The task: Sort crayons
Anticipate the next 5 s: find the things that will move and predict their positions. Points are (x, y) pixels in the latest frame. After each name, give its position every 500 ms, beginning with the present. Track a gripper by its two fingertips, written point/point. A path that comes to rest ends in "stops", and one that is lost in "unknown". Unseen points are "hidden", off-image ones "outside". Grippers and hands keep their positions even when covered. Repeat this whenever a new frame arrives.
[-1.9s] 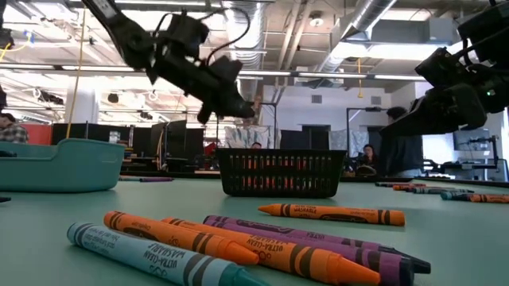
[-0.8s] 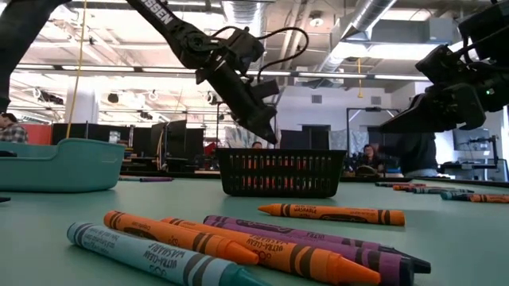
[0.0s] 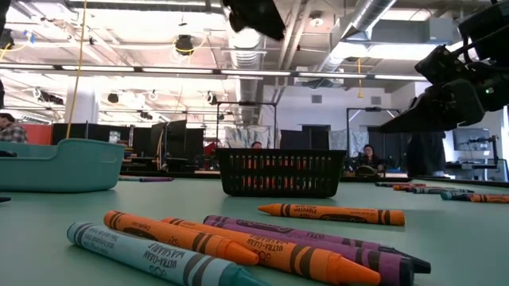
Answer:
purple crayon: (312, 242) (312, 242) (312, 242) (312, 242) (312, 242) (312, 242) (309, 242) (305, 241) (303, 239) (311, 214) (323, 182)
purple crayon: (315, 251) (315, 251) (315, 251) (315, 251) (315, 251) (315, 251) (309, 252) (302, 251) (297, 249) stops
orange crayon: (270, 251) (270, 251) (270, 251) (270, 251) (270, 251) (270, 251) (258, 252) (249, 253) stops
orange crayon: (180, 238) (180, 238) (180, 238) (180, 238) (180, 238) (180, 238) (170, 239) (162, 240) stops
robot's left gripper: (280, 37)/(280, 30) (219, 6)/outside (239, 105)/(216, 95) (137, 165)/(82, 155) (172, 161)/(131, 161) (259, 149)/(238, 149) (257, 181)/(235, 185) (261, 204)/(237, 208) (240, 216)/(217, 225) (242, 214)/(222, 224) (221, 222)/(211, 226)

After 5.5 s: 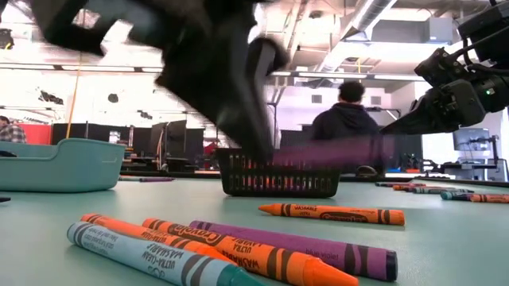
purple crayon: (334, 151) (319, 148) (304, 144) hidden hidden hidden hidden hidden hidden hidden hidden
robot's left gripper: (263, 153)/(261, 153) (281, 119)/(281, 120) (264, 140)/(264, 140) (253, 122)/(252, 122) (223, 40)/(220, 39) (110, 26)/(101, 16) outside outside outside outside outside

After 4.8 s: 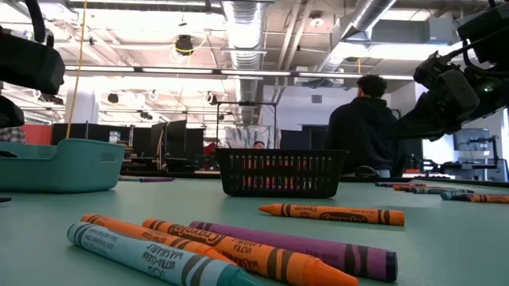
orange crayon: hidden hidden hidden (141, 97) (247, 107) (266, 141) hidden hidden hidden hidden hidden
robot's left gripper: outside outside (12, 167)/(10, 167) (185, 84)/(185, 84) (261, 96)/(261, 96) (282, 136)/(282, 136) (284, 146)/(284, 147) (254, 126)/(253, 128) (182, 144)/(184, 143) (149, 162)/(149, 164) (161, 168)/(162, 170)

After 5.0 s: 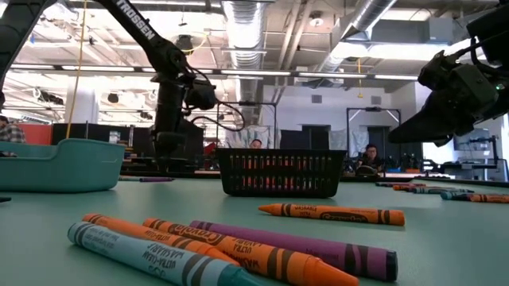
teal crayon: (137, 179) (137, 179) (135, 174) (129, 149) (122, 125) hidden hidden hidden hidden hidden hidden
robot's left gripper: (161, 168)/(162, 170) (158, 178)/(158, 180) (158, 179)/(158, 180) (170, 151)/(170, 151) (147, 118)/(146, 118) (74, 149)/(74, 149) (63, 157)/(62, 157) (87, 139)/(77, 139) (138, 63)/(130, 59) (129, 49)/(120, 46) (116, 29)/(107, 23)
robot's right gripper: (389, 136)/(388, 139) (388, 136)/(388, 139) (388, 136)/(388, 139) (388, 136)/(388, 139) (385, 124)/(384, 128) (387, 123)/(385, 127) (387, 123)/(385, 127) (387, 123)/(385, 127) (392, 114)/(388, 118) (406, 140)/(405, 141) (398, 173)/(397, 172)

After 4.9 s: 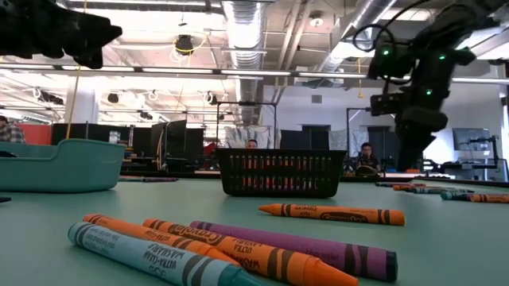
orange crayon: (410, 188) (410, 188) (410, 188) (346, 158) (308, 140) hidden hidden hidden hidden hidden hidden
robot's left gripper: (118, 29)/(109, 23) (115, 38)/(106, 33) (115, 44)/(105, 38) (114, 47)/(105, 41) (112, 45)/(103, 39) (111, 43)/(100, 38) (110, 43)/(99, 37) (110, 42)/(99, 37) (108, 40)/(96, 34) stops
robot's right gripper: (398, 171)/(397, 170) (406, 185)/(403, 184) (406, 193)/(405, 193) (355, 153)/(355, 153) (276, 135)/(276, 135) (262, 147)/(263, 147) (267, 151)/(268, 150) (279, 128)/(279, 128) (378, 120)/(376, 122) outside outside

